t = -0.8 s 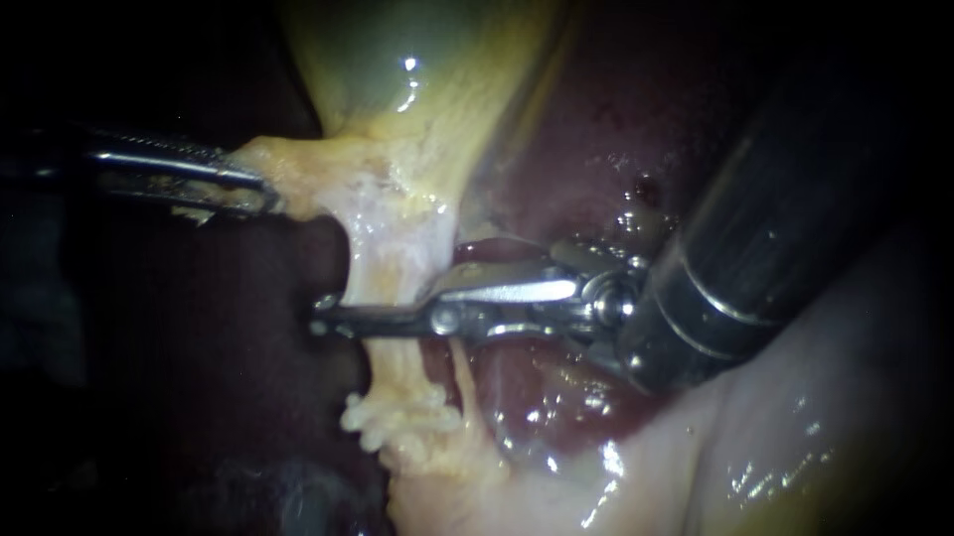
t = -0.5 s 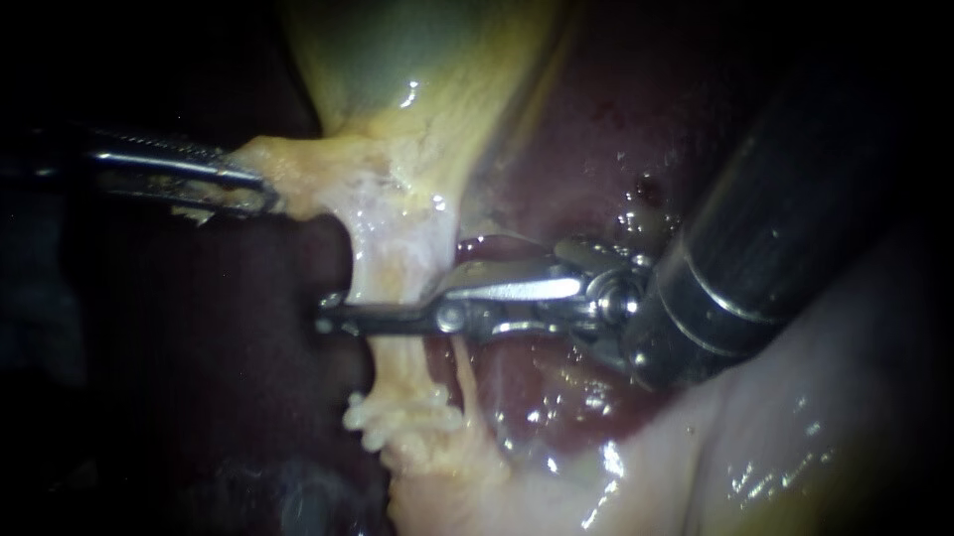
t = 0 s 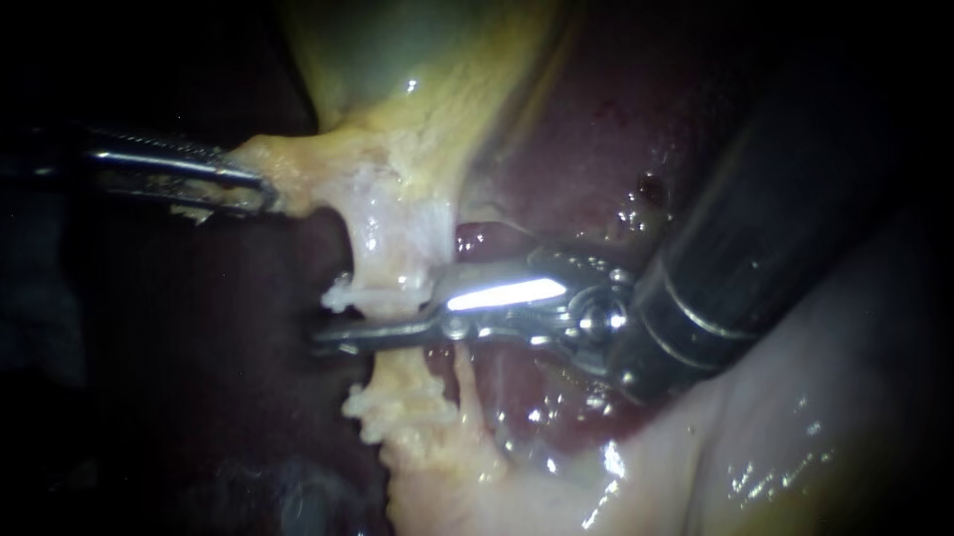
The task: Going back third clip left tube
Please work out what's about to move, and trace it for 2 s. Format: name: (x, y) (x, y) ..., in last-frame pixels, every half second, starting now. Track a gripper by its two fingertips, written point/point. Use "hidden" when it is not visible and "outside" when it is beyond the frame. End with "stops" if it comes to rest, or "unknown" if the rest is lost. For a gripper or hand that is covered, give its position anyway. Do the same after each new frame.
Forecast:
white plastic clip: (377, 298) (389, 284) (391, 278) (382, 283) (382, 283)
right gripper: (334, 284)/(313, 342) (367, 269)/(358, 339) (432, 262)/(432, 347) (519, 259)/(524, 357) (549, 247)/(555, 348)

